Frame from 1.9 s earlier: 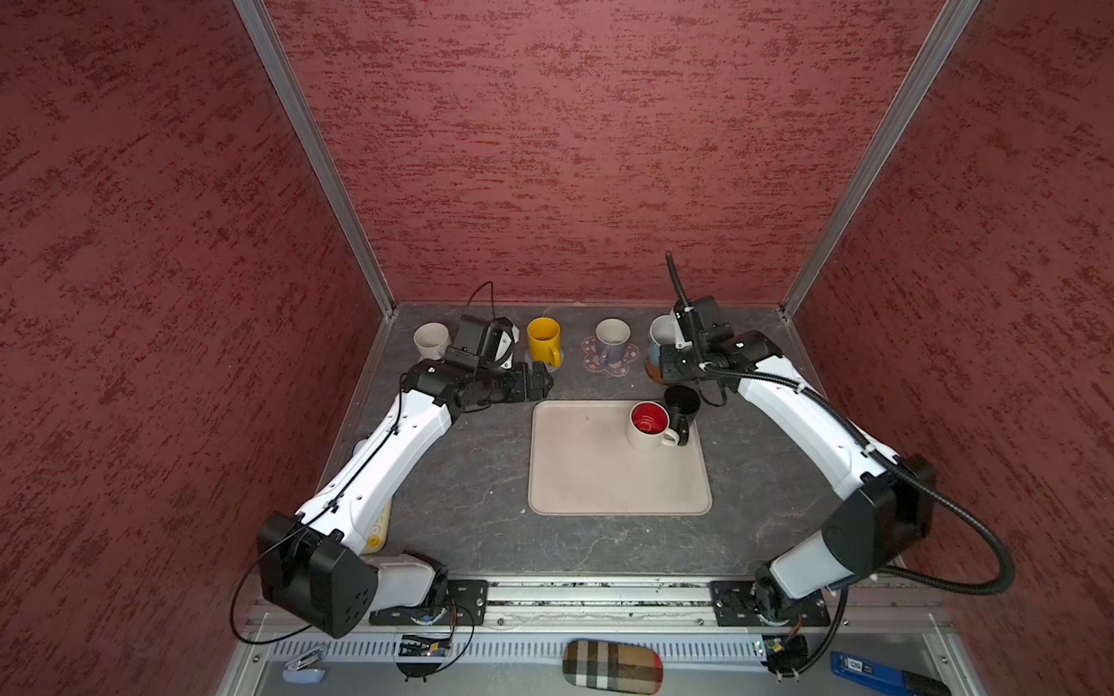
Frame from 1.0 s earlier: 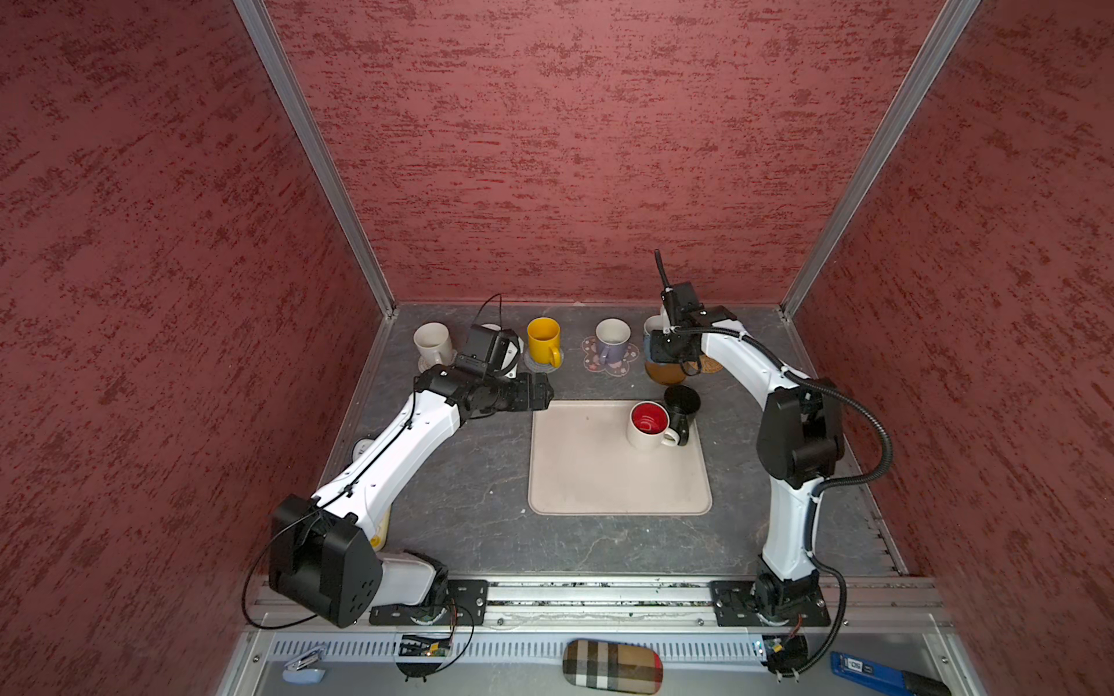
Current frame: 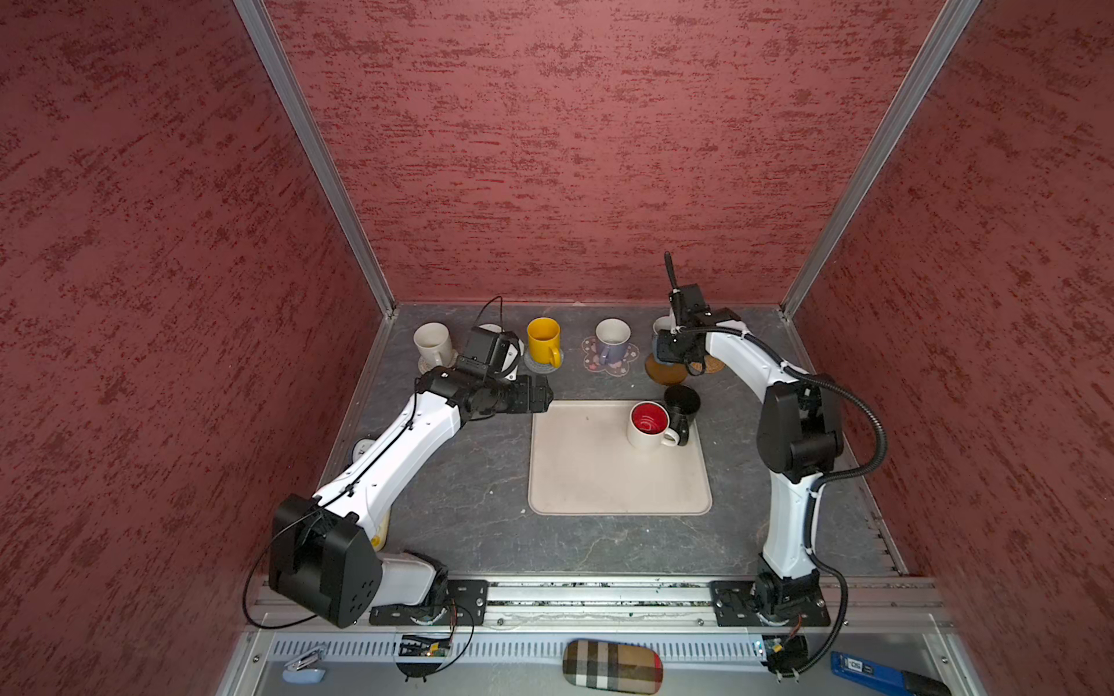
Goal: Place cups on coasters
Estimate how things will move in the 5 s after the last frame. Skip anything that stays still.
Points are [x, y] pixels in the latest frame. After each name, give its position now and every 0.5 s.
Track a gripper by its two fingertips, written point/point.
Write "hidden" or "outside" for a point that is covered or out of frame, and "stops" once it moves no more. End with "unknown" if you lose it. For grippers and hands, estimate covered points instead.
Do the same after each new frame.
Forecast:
robot's left gripper: [511, 399]/[552, 397] [512, 400]/[553, 398] [514, 401]/[555, 400] [512, 400]/[553, 399] [509, 396]/[551, 395] [513, 392]/[557, 395] [524, 390]/[568, 393] [531, 391]/[575, 393] [532, 397]/[575, 399] [528, 399]/[571, 400] [519, 408]/[562, 409]
robot's right gripper: [668, 354]/[674, 354] [667, 360]/[672, 361] [661, 359]/[675, 361] [654, 360]/[682, 364] [660, 339]/[694, 343] [679, 361]/[715, 365] [676, 415]/[709, 419] [668, 447]/[694, 454] [675, 441]/[692, 447] [666, 428]/[690, 430] [649, 435]/[677, 435]

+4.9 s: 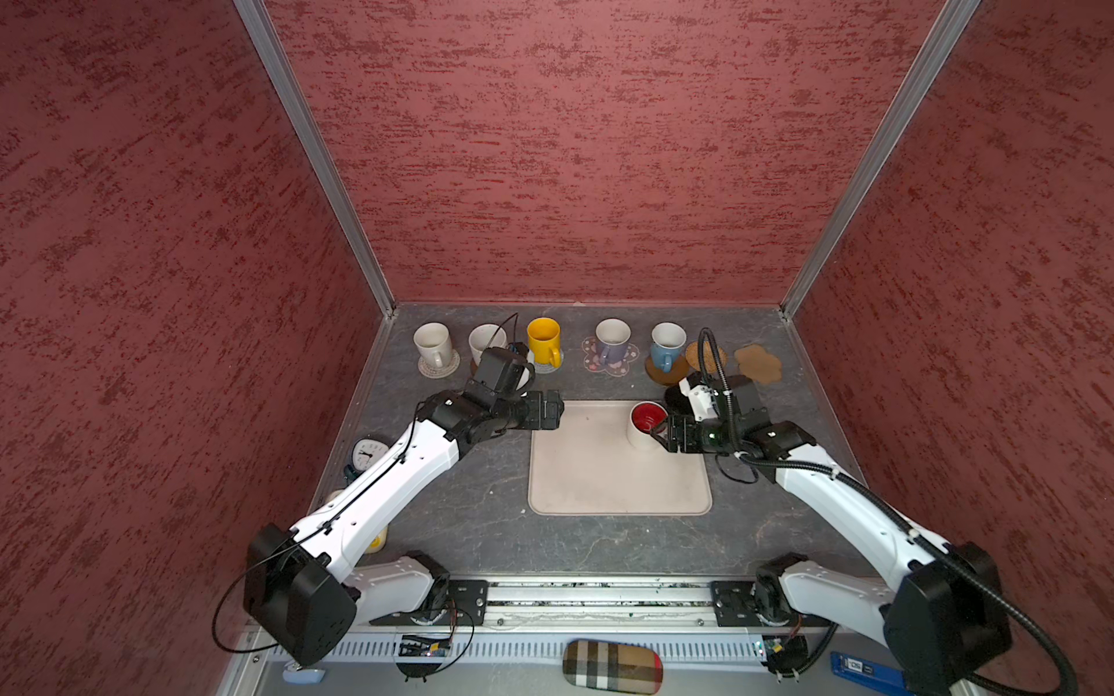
robot's right gripper: [651, 433]/[678, 433] [646, 434]/[675, 433] [635, 438]/[662, 436] [634, 436]/[662, 431] [638, 431]/[669, 426] [635, 433]/[665, 427] [630, 440]/[656, 434] [635, 446]/[657, 441] stops

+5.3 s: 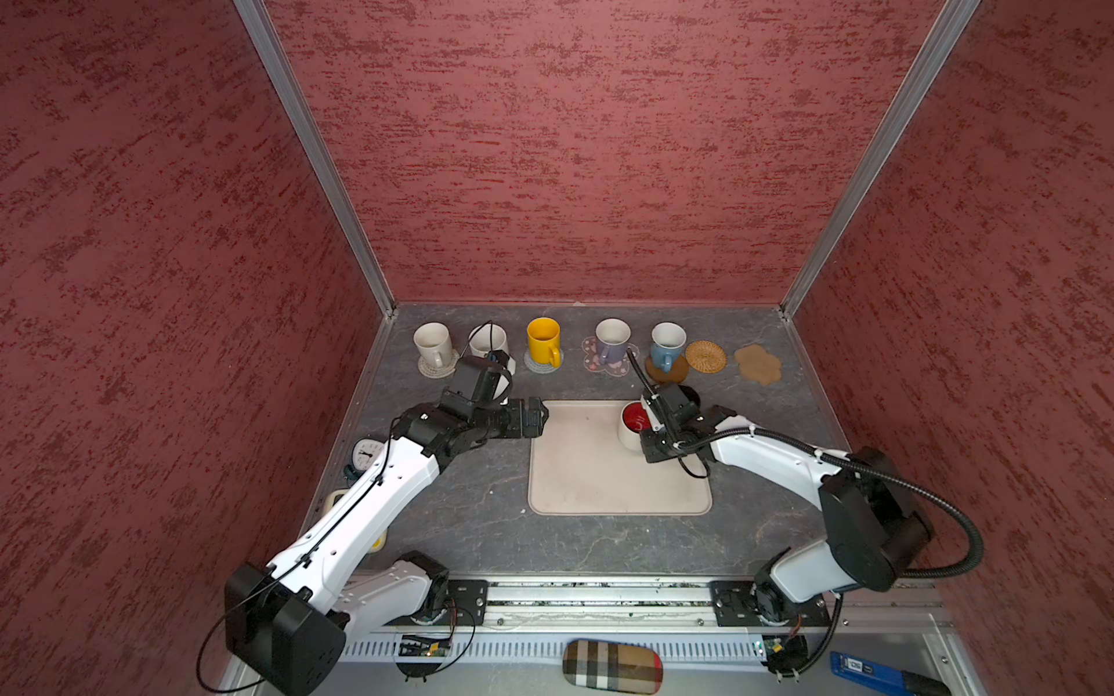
white mug with red interior: [639, 426] [643, 425] [640, 412] [644, 382] [649, 353] [668, 336] [697, 329] [710, 331] [711, 334] stops
robot's left gripper: [505, 415]/[547, 414] [505, 415]/[547, 414] [504, 409]/[547, 409] [503, 391]/[547, 392] [509, 366]/[553, 367] [510, 344]/[553, 342] [526, 317]/[567, 313] [539, 303]/[578, 300] stops
robot's right gripper: [646, 448]/[656, 445] [648, 447]/[654, 446] [642, 433]/[648, 431] [640, 401]/[646, 399] [654, 376]/[660, 375] [670, 357]/[676, 356] [698, 349]/[704, 349] [714, 348]/[720, 349] [711, 345]/[717, 346] [710, 354]/[716, 355] [709, 357]/[715, 358]

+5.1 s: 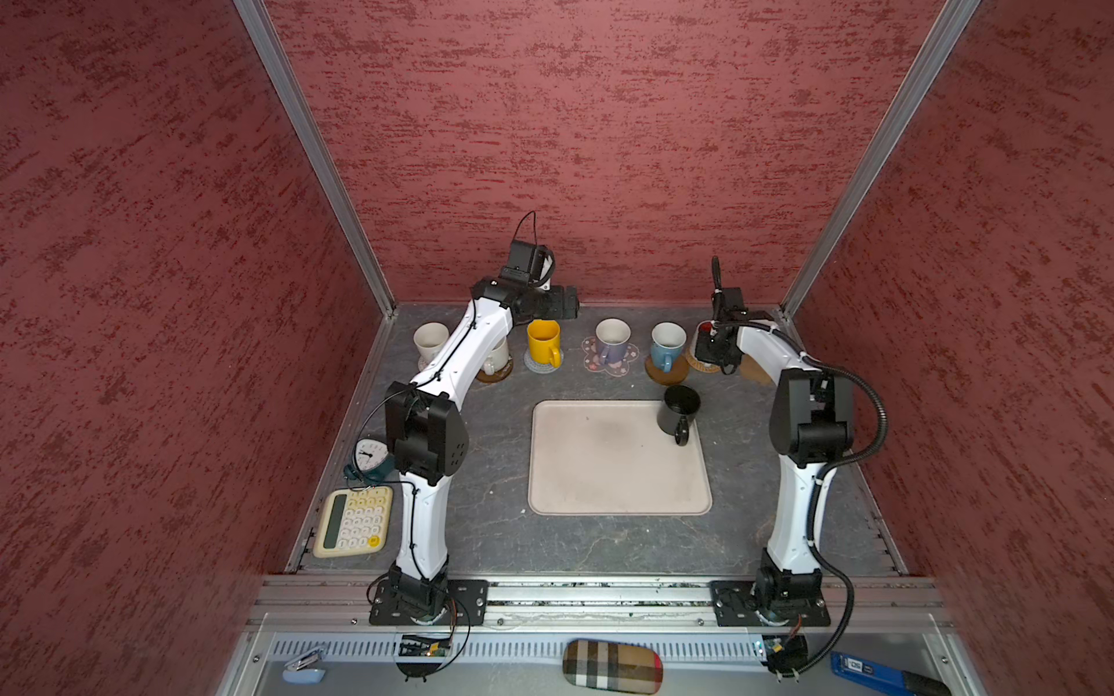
black mug: [679, 412] [679, 412] [679, 412] [679, 412] [679, 412] [679, 412] [679, 412] [679, 412] [679, 410] [682, 409] [711, 402]
robot's left gripper: [540, 307]/[578, 305] [542, 309]/[580, 307] [544, 305]/[585, 305] [529, 333]/[571, 332] [529, 379]/[574, 384] [518, 433]/[564, 441] [509, 442]/[555, 448] [508, 435]/[553, 437] [513, 427]/[557, 429] [512, 425]/[556, 427] [517, 415]/[561, 419]
robot's right gripper: [709, 357]/[715, 358] [701, 351]/[725, 357] [708, 332]/[741, 339] [714, 348]/[748, 357] [711, 377]/[744, 385] [688, 433]/[716, 437] [678, 435]/[706, 439] [675, 429]/[697, 432] [677, 427]/[685, 428] [679, 427]/[686, 427] [703, 421]/[710, 422]

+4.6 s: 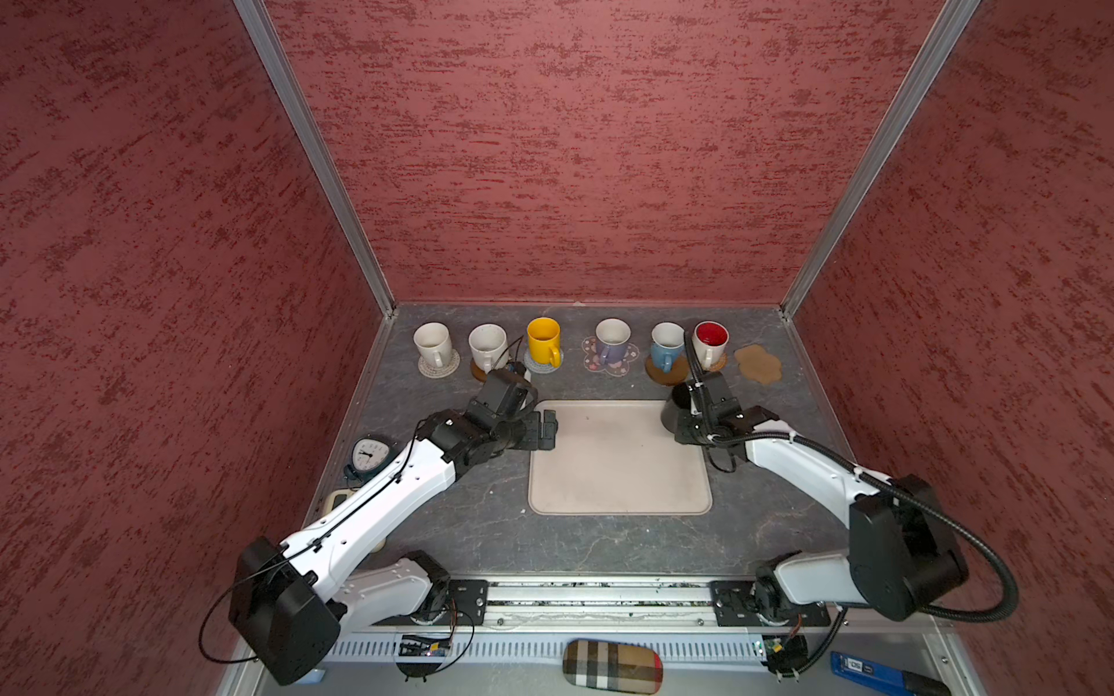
black mug: [682, 409] [719, 400] [748, 380] [762, 353] stops
robot's left gripper: [512, 424]/[556, 426] [518, 413]/[563, 416] [545, 374]/[588, 376] [566, 329]/[607, 328] [563, 321]/[602, 319] [562, 317]/[600, 314] [555, 320]/[593, 316] [534, 318]/[574, 313] [495, 331]/[538, 325] [471, 385]/[514, 378] [445, 407]/[489, 401]
robot's right gripper: [682, 426]/[688, 427] [711, 420]/[718, 421] [746, 403]/[753, 406] [759, 367]/[766, 369] [763, 366]/[769, 369] [762, 358]/[768, 361] [754, 358]/[772, 366] [745, 351]/[778, 365] [753, 350]/[788, 366] [749, 380]/[787, 399] [741, 401]/[779, 418]

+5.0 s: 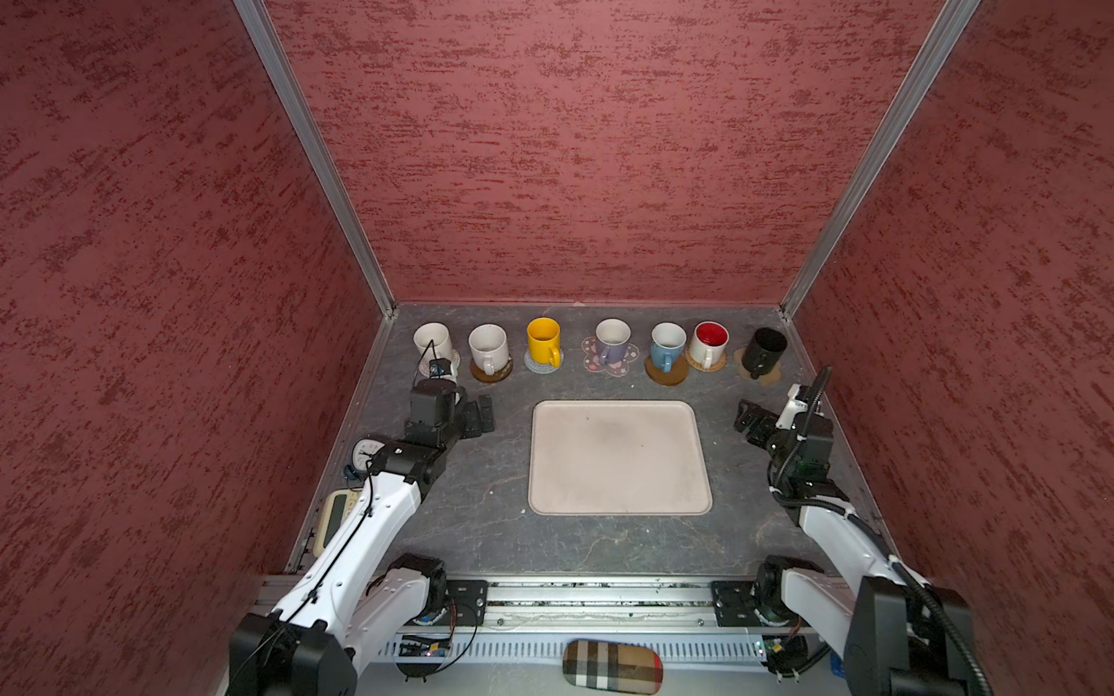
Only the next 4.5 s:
robot's left gripper: [445, 407]/[489, 401] [424, 405]/[465, 393] [429, 390]/[468, 380] [433, 393]/[472, 386] stops
robot's right gripper: [741, 401]/[779, 418] [744, 397]/[783, 411] [743, 377]/[783, 389] [739, 393]/[780, 404] [740, 396]/[782, 406] [728, 382]/[770, 389] stops

